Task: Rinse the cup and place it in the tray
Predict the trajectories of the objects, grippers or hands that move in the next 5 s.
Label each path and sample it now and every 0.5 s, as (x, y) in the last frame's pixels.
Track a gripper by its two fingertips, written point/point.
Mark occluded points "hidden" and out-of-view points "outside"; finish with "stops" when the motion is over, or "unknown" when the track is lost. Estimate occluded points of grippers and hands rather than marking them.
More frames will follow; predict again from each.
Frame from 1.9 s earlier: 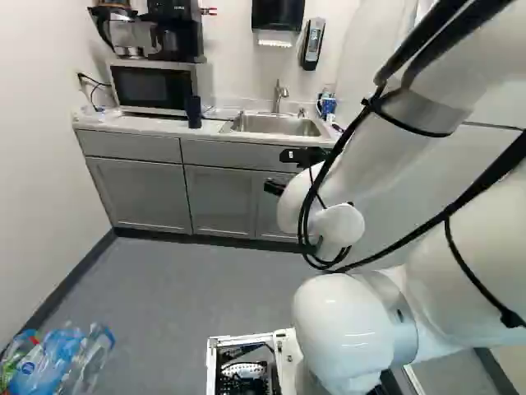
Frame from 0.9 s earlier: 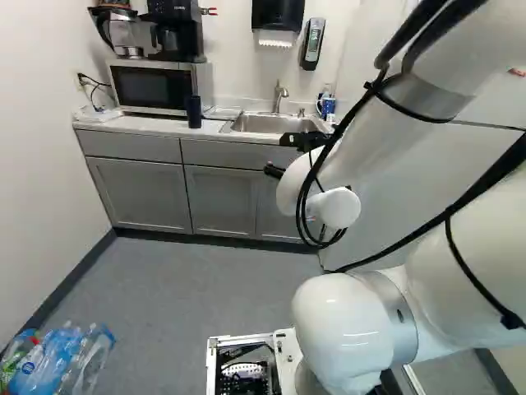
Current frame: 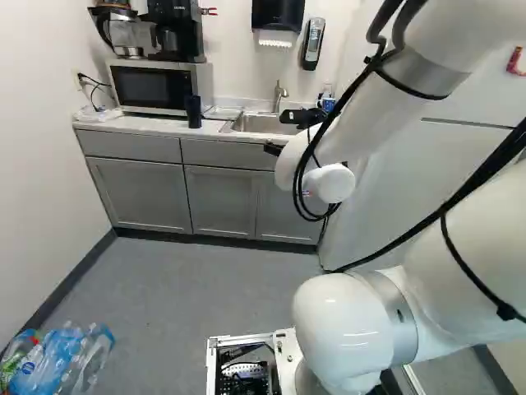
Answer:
robot gripper: (269, 145)/(322, 150) (269, 133)/(322, 138) (269, 126)/(322, 131) (269, 120)/(322, 125) (269, 113)/(322, 118) (269, 104)/(322, 109) (269, 96)/(322, 101) (269, 88)/(321, 93) (269, 81)/(321, 86) (270, 74)/(321, 78) (270, 70)/(321, 74)

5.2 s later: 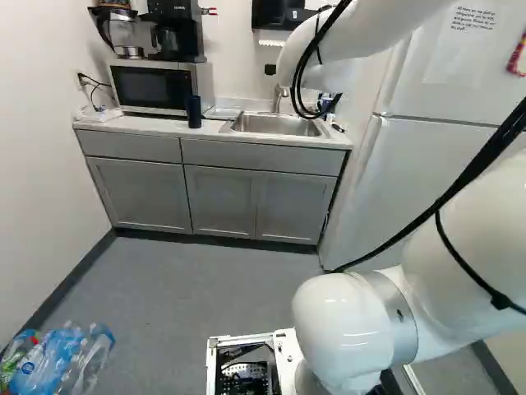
metal faucet handle: (278, 86) (278, 86) (278, 86) (278, 86) (279, 86) (280, 86) (284, 86) (293, 87) (305, 88) (315, 90) (321, 91)

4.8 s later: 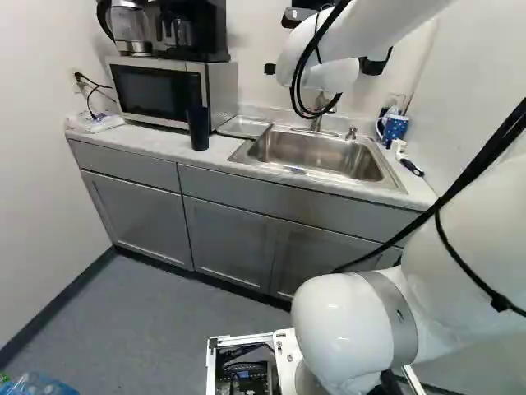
robot gripper: (270, 69)/(321, 73) (270, 69)/(321, 73) (269, 69)/(321, 73) (269, 73)/(320, 77) (270, 81)/(319, 85) (276, 85)/(322, 89) (283, 86)/(325, 91) (287, 88)/(328, 93) stops

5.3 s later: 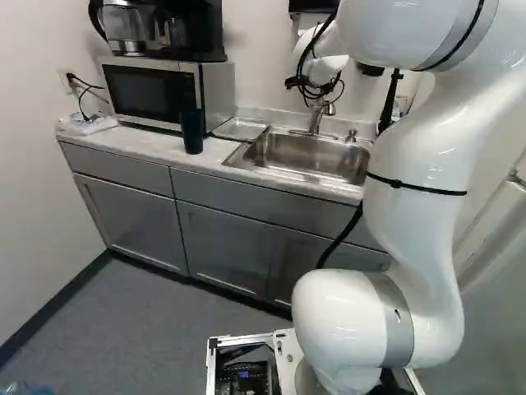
robot gripper: (288, 86)/(327, 91) (288, 86)/(327, 91) (289, 85)/(328, 90) (289, 84)/(328, 89) (289, 84)/(328, 89) (291, 84)/(330, 89) (296, 86)/(334, 91) (302, 89)/(341, 95) (308, 95)/(348, 101) (310, 108)/(353, 113) (311, 121)/(356, 127)

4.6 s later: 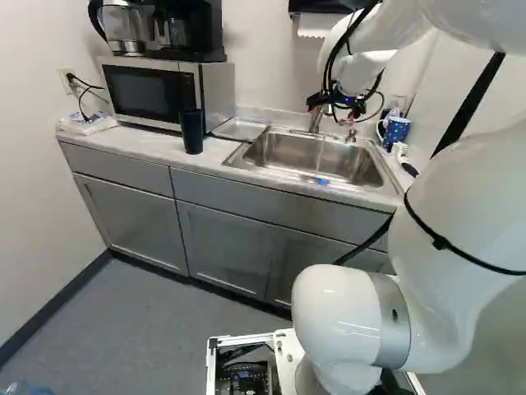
robot gripper: (311, 110)/(354, 116) (311, 124)/(356, 130) (306, 127)/(350, 134) (301, 130)/(344, 137) (287, 129)/(329, 135) (273, 129)/(314, 133) (259, 128)/(299, 131) (245, 128)/(284, 129) (231, 128)/(270, 129) (217, 129)/(256, 128) (202, 130)/(242, 126)

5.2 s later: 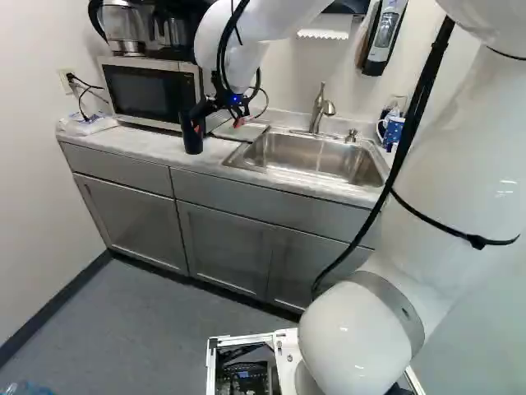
robot gripper: (196, 130)/(236, 126) (184, 131)/(224, 126) (178, 133)/(216, 128) (174, 134)/(213, 130) (171, 133)/(212, 131) (167, 131)/(209, 130) stops

